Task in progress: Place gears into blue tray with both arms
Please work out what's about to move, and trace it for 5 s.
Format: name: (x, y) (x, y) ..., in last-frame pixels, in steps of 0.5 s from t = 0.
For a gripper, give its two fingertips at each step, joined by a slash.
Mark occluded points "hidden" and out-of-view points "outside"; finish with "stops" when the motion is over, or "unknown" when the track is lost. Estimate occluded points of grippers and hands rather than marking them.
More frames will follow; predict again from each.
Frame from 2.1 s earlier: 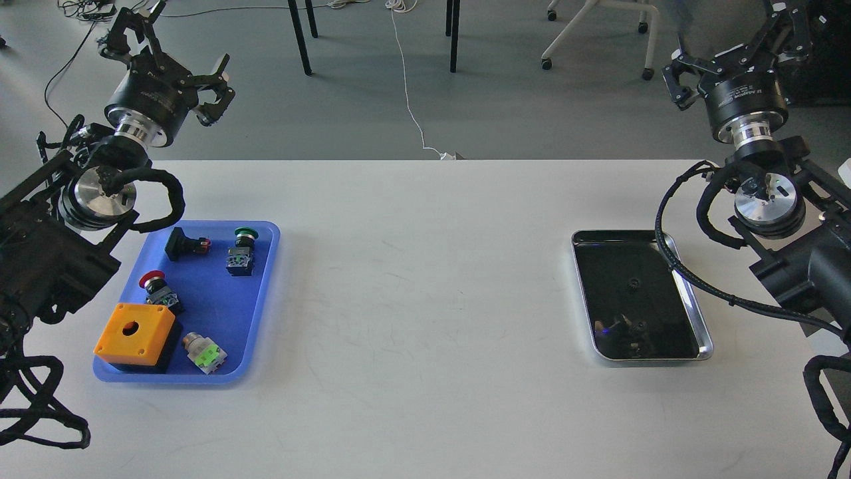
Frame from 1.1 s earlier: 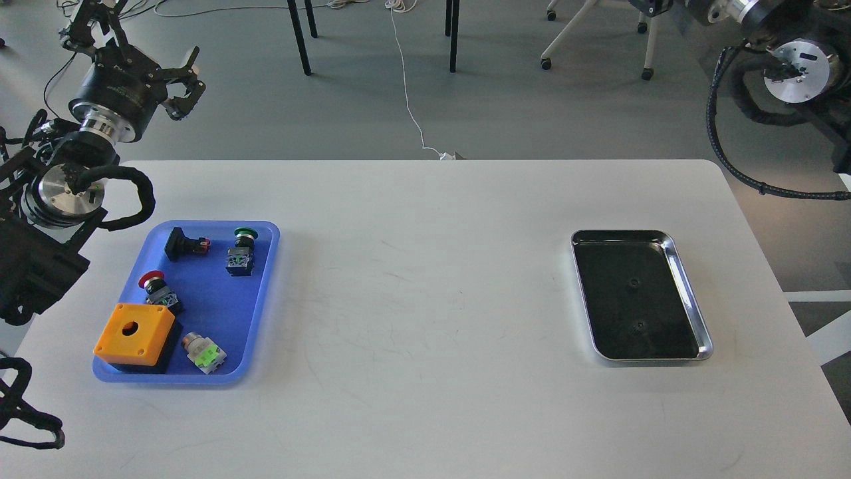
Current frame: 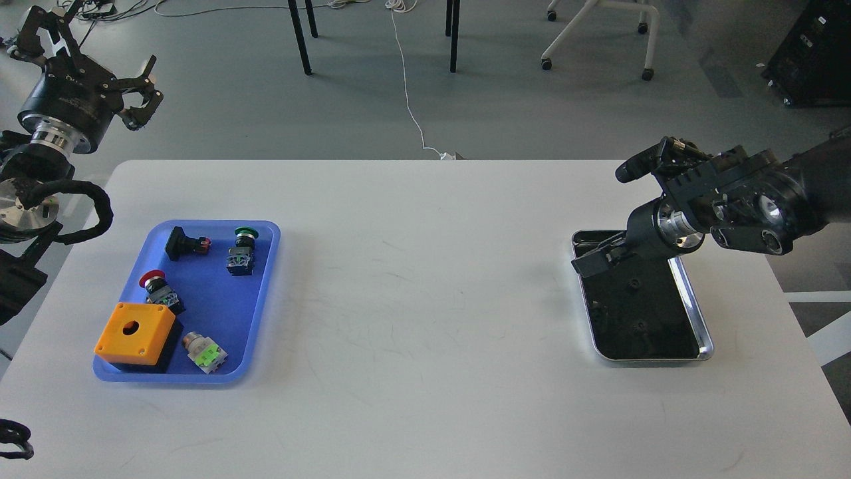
small black gear: (634, 282) hidden hidden (632, 283) (628, 283) (629, 285) (630, 285) (602, 250) (469, 269) (418, 272) (410, 285)
robot's left gripper: (76, 9)/(145, 57) (74, 11)/(143, 59) (74, 13)/(143, 61) (73, 12)/(142, 61) (72, 13)/(141, 61) (67, 12)/(137, 60) (64, 11)/(134, 60) (63, 11)/(133, 60) (56, 10)/(126, 59) (52, 16)/(121, 65) (63, 18)/(131, 66)
robot's right gripper: (579, 266)/(615, 245) (614, 282)/(645, 265) (625, 290)/(650, 276) (625, 283)/(649, 271) (617, 283)/(638, 274) (622, 288)/(644, 278) (626, 288)/(638, 283) (600, 243)/(612, 238) (449, 276)/(458, 269) (418, 271)/(427, 264) (406, 287)/(416, 279)

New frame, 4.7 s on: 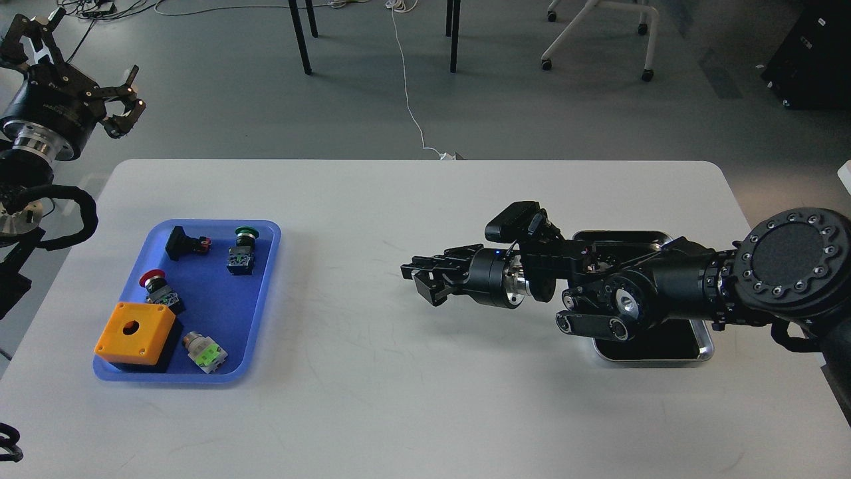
small black gear: (408, 273) (411, 297) (401, 299) (392, 302) (387, 303) (387, 303) hidden (387, 303) (388, 307) (355, 287) (283, 258)
robot's left gripper: (58, 18)/(127, 67) (60, 17)/(128, 66) (62, 18)/(130, 67) (50, 10)/(120, 60) outside/(181, 36) (365, 22)/(345, 61) (464, 271)/(441, 234) (410, 305)/(398, 281) (400, 320)/(391, 301) (391, 309)/(388, 303) (294, 254)/(290, 248)
robot's right gripper: (405, 272)/(414, 265) (405, 299)/(419, 288) (401, 309)/(431, 287) (327, 180)/(368, 170) outside/(559, 24) (736, 31)/(693, 87) (786, 104)/(727, 148) (776, 116)/(719, 158) (777, 113)/(719, 156) (780, 110)/(722, 154) (786, 111)/(728, 154)

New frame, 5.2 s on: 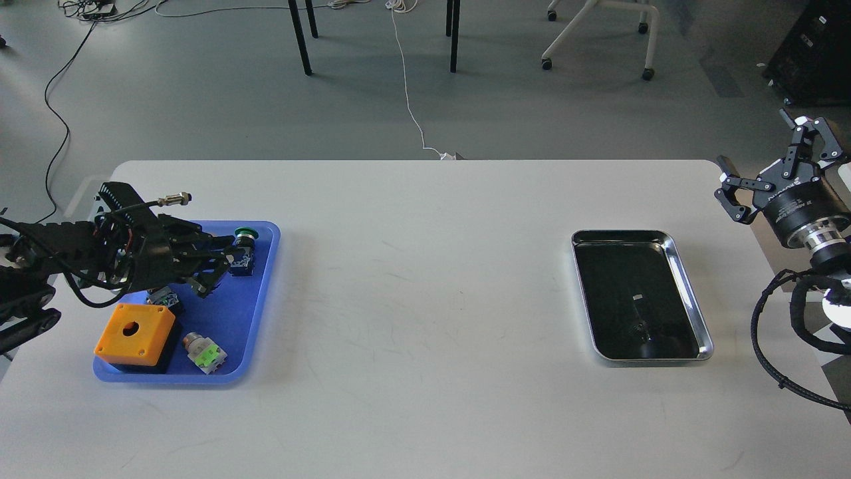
small black gear: (233, 253) (200, 289) (213, 285) stops
robot's left gripper: (240, 253)/(235, 247) (206, 293)/(199, 286) (218, 287)/(210, 279) (225, 286)/(197, 262) (218, 46)/(184, 62) outside outside outside/(152, 4) outside/(147, 2) outside/(141, 9) outside/(135, 8)
robot's right gripper: (782, 111)/(725, 155) (785, 111)/(727, 154) (785, 110)/(727, 154) (785, 110)/(728, 154) (792, 96)/(749, 149) (651, 141)/(661, 177) (620, 291)/(657, 271) (626, 322)/(651, 303) (619, 335)/(638, 319) (623, 337)/(641, 322) (631, 335)/(642, 326)

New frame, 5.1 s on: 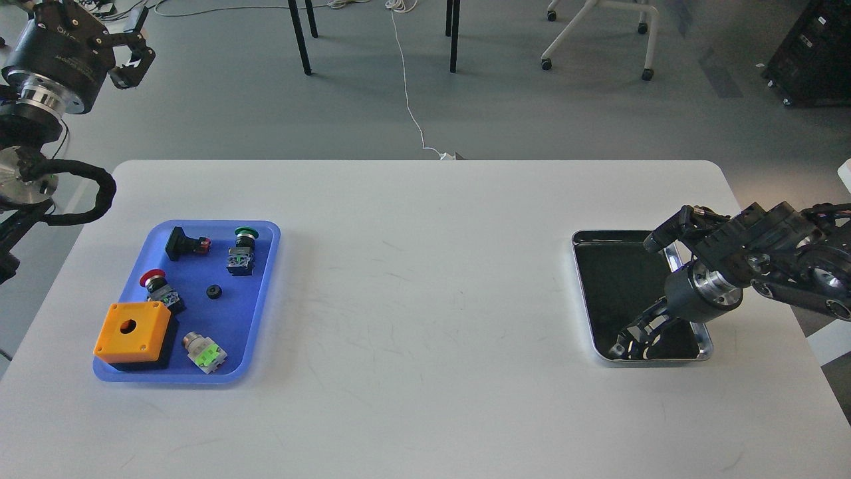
small black gear: (629, 334) (592, 292) (499, 271) (404, 297) (393, 304) (376, 301) (361, 310) stops
robot's left gripper: outside/(135, 8) outside/(130, 6) outside/(130, 7) outside/(140, 14) outside/(158, 30) outside/(153, 29) outside/(133, 18) outside/(179, 14) (319, 45)/(306, 79) (423, 241)/(399, 212) (381, 322)/(368, 290)
robot's right gripper: (631, 335)/(641, 326) (623, 307)/(628, 302) (504, 270)/(509, 264) (382, 308)/(386, 301) (394, 308)/(401, 299) (389, 315)/(410, 289) (360, 180)/(398, 162) (585, 6)/(598, 43) outside/(733, 36) (850, 68)/(782, 112) (845, 72)/(776, 115)

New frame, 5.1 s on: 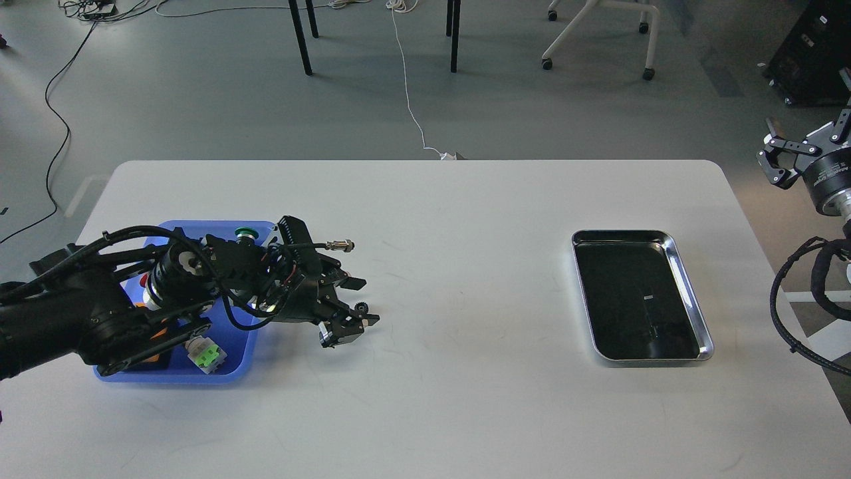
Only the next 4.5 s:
small black gear: (360, 309) (360, 309) (316, 291) (255, 268) (195, 244) (189, 264) (195, 280) (197, 286) stops
robot's left gripper: (376, 319)/(364, 290) (375, 322)/(363, 296) (370, 314)/(364, 302) (355, 295)/(352, 290) (195, 242)/(190, 236) (195, 268)/(189, 261) (209, 286)/(185, 262) (215, 197)/(173, 178) outside/(168, 24) outside/(186, 41)
robot's right gripper: (843, 72)/(774, 115) (841, 72)/(772, 115) (840, 78)/(773, 121) (845, 77)/(777, 120) outside/(791, 117) outside/(806, 112) outside/(807, 109) outside/(809, 104) outside/(800, 69) (832, 30)/(752, 62)

